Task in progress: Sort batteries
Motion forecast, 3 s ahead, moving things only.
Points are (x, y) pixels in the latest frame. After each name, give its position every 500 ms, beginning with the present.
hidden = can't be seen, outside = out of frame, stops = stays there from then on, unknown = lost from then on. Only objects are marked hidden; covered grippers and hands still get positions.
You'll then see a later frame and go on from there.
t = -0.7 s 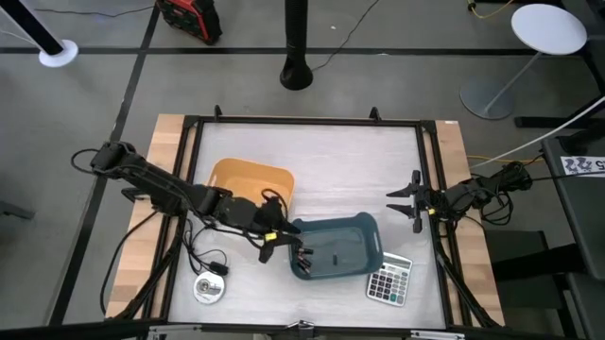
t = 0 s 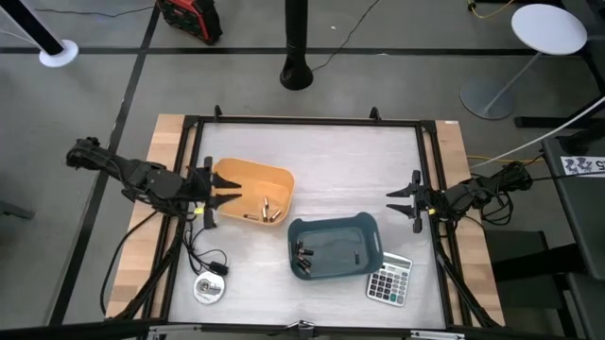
small black battery: (356, 257) (347, 257) (337, 258) stops

